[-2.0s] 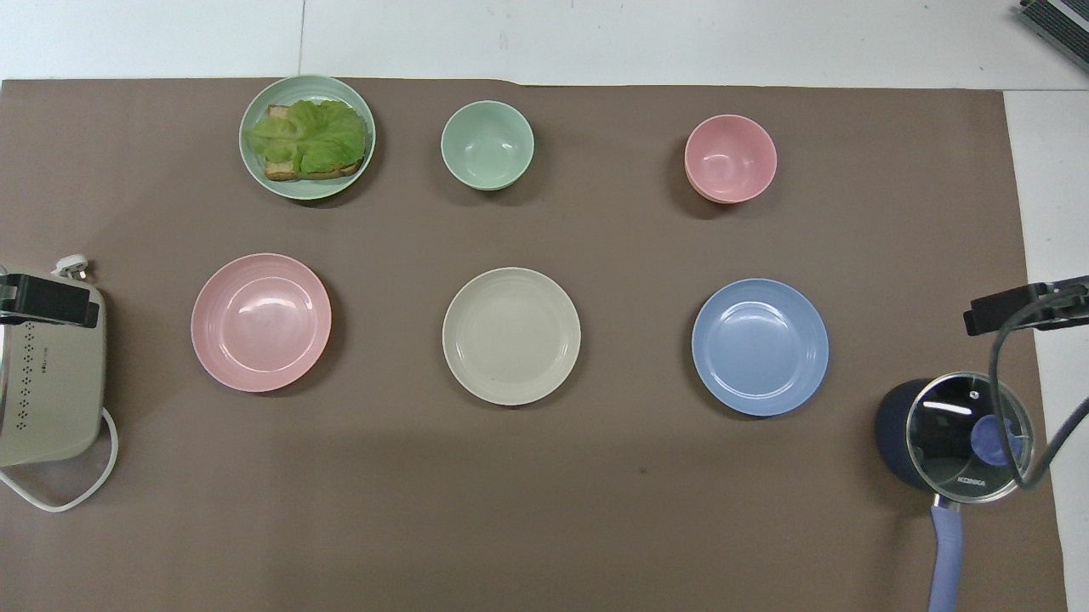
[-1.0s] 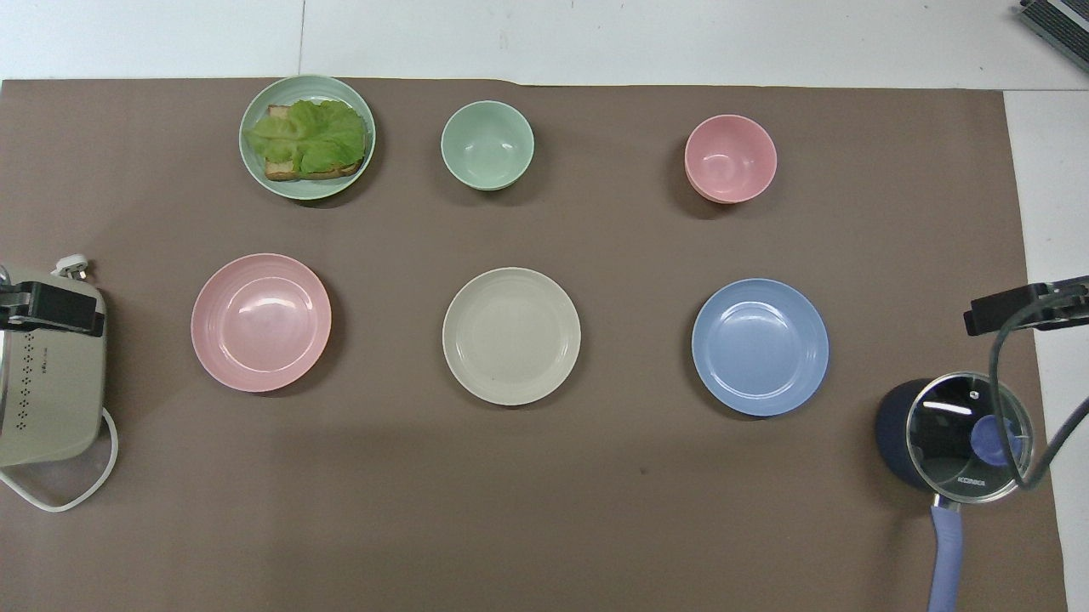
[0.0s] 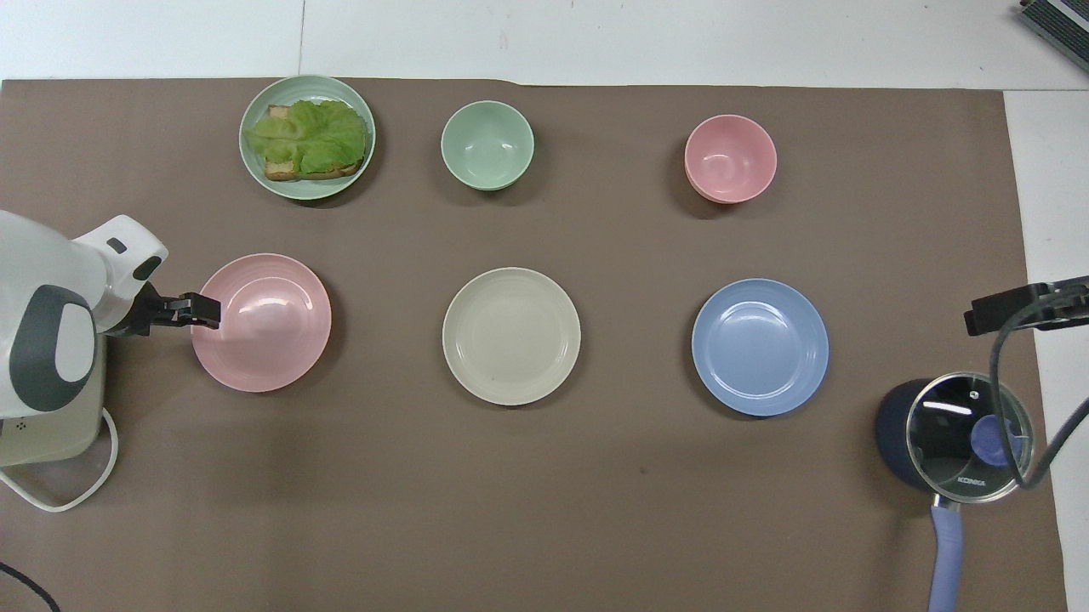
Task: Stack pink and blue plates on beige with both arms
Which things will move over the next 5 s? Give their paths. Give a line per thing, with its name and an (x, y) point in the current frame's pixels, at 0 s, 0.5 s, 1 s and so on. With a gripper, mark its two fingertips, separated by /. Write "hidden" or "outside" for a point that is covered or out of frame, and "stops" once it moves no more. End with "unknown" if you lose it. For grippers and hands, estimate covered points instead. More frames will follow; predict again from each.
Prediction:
pink plate: (260, 321) (260, 321) (264, 322) (270, 308) (380, 303) (502, 317) (514, 323) (511, 335) stops
robot's left gripper: (227, 326)/(166, 334) (218, 333)/(193, 338) (203, 336)/(200, 336) (198, 320)/(196, 321) (333, 318)/(331, 319) (451, 334)/(449, 334) (451, 337)/(449, 338) (462, 331)/(430, 341) (428, 300)/(368, 319) (241, 274)/(163, 292) (122, 279)/(31, 290)

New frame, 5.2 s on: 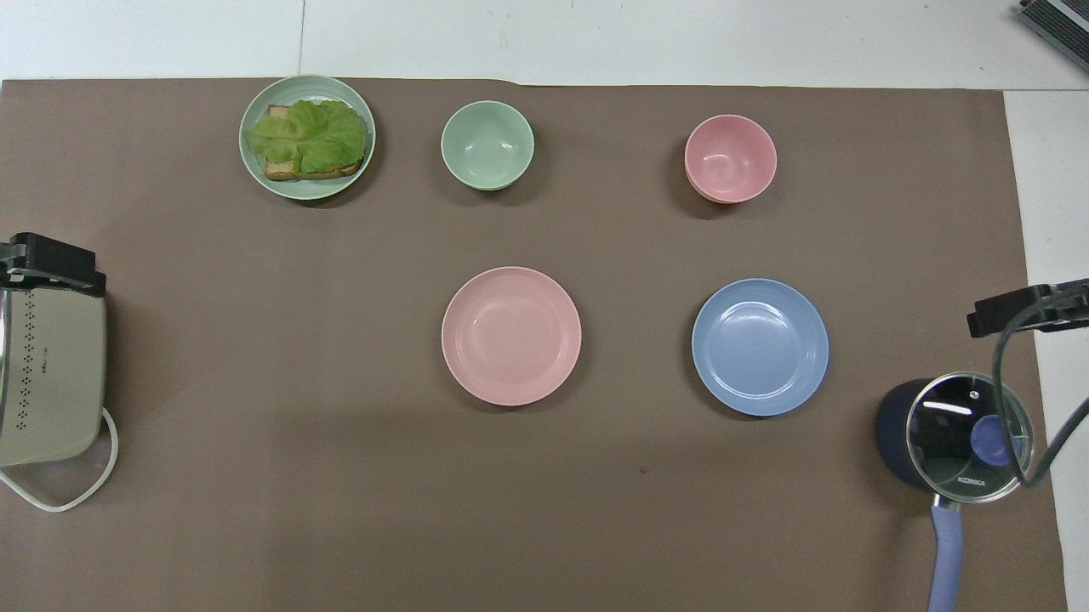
blue plate: (761, 347) (761, 347) (761, 347) (761, 347) (761, 347) (761, 347) (761, 347) (761, 347) (760, 346) (759, 345) (738, 331)
robot's left gripper: (101, 285)/(5, 295) (83, 305)/outside stops
robot's right gripper: (1077, 315)/(979, 324) (1077, 315)/(979, 324) (1075, 317)/(977, 327) (979, 317)/(899, 331) (901, 323)/(837, 333) (872, 326)/(812, 334) (861, 325)/(804, 335) (842, 333)/(796, 341) (819, 336)/(814, 337) (839, 315)/(836, 316) (756, 318)/(753, 318)

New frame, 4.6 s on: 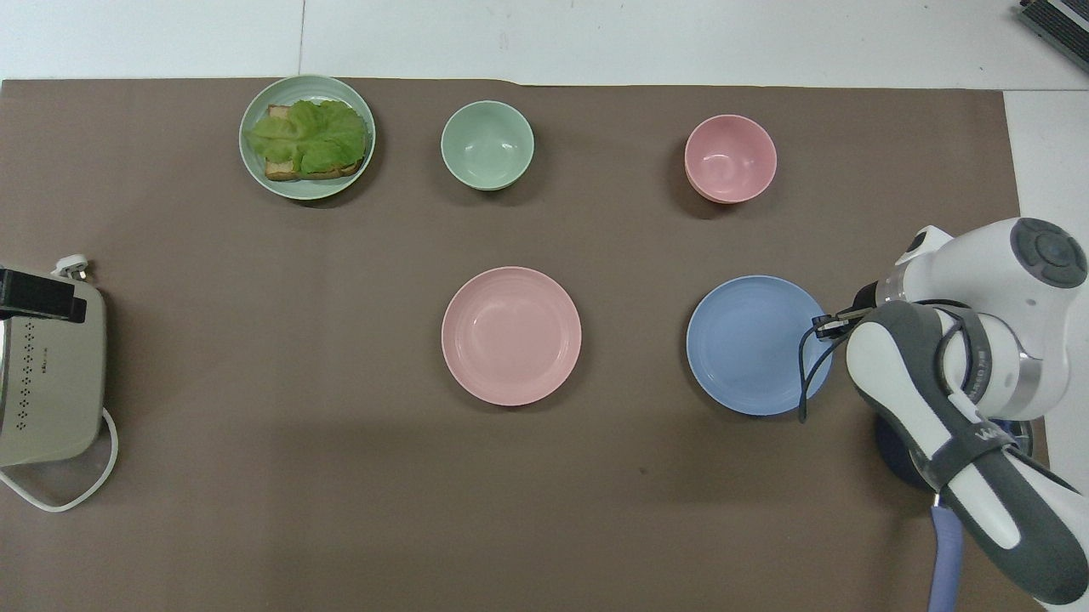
blue plate: (759, 345) (730, 325) (588, 330) (529, 332) (525, 335) (520, 335) stops
robot's right gripper: (833, 311)/(830, 311) (714, 328)/(710, 328) (610, 338)/(607, 338) (607, 333)/(604, 333) (604, 335)/(601, 335) (594, 339)/(591, 339) (587, 333)/(584, 333) (587, 333)/(584, 333) (592, 337)/(565, 337) (649, 299)/(586, 298) (761, 264)/(691, 266)

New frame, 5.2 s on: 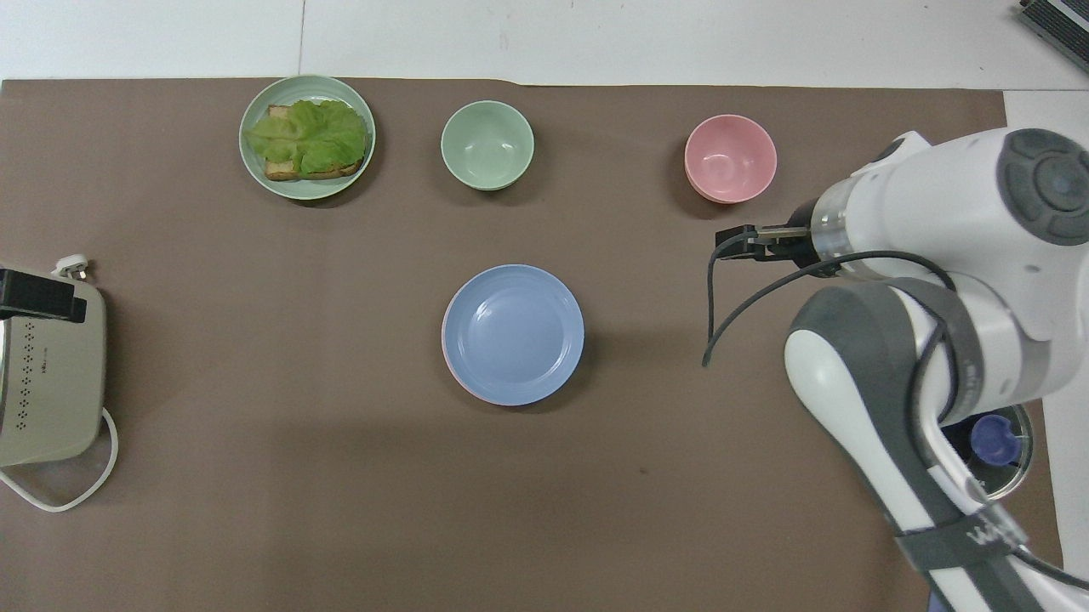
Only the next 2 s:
robot's right gripper: (795, 253)/(724, 252) (983, 271)/(896, 274) (1038, 308)/(942, 311) (1036, 306)/(939, 309) (1082, 317)/(979, 319)

